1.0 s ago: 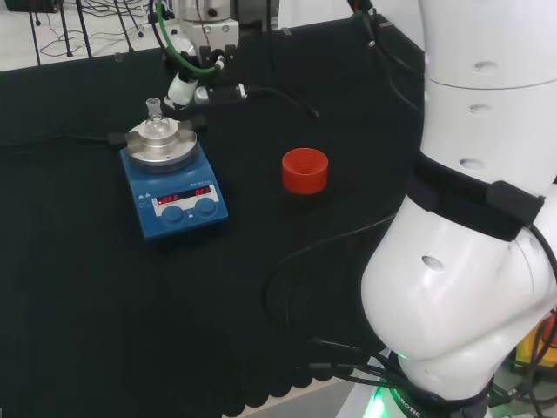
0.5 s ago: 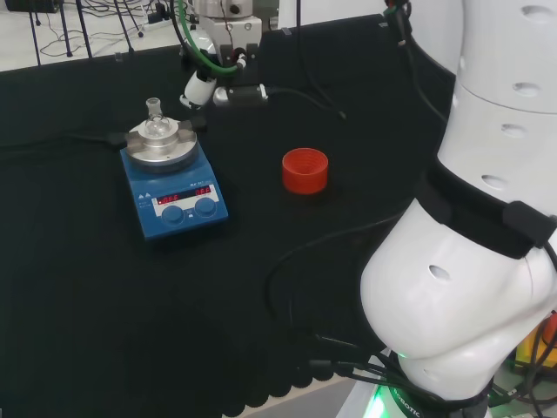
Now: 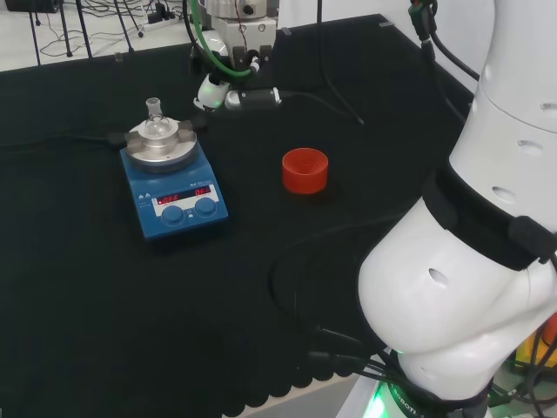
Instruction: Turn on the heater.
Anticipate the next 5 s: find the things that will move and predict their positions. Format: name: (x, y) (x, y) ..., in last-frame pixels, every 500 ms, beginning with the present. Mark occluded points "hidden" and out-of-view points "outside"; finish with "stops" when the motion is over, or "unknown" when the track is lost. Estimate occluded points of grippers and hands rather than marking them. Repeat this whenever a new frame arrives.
robot's hand: (209, 95) (236, 124) (240, 143) (236, 158) (227, 170) (226, 181) (222, 188) (216, 193) (207, 195) (203, 199) (202, 201)

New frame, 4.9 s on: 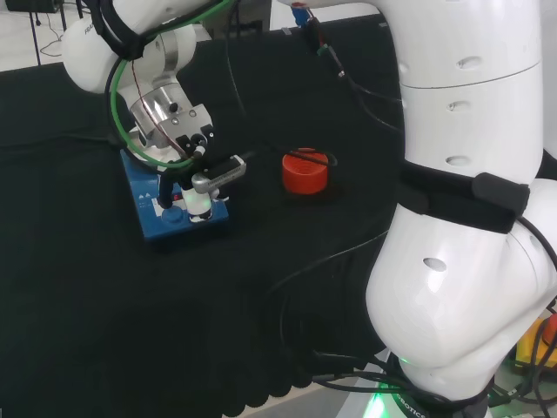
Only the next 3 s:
robot's hand: (202, 201) (203, 202) (205, 203) (207, 203) (208, 203) (209, 204) (206, 188)

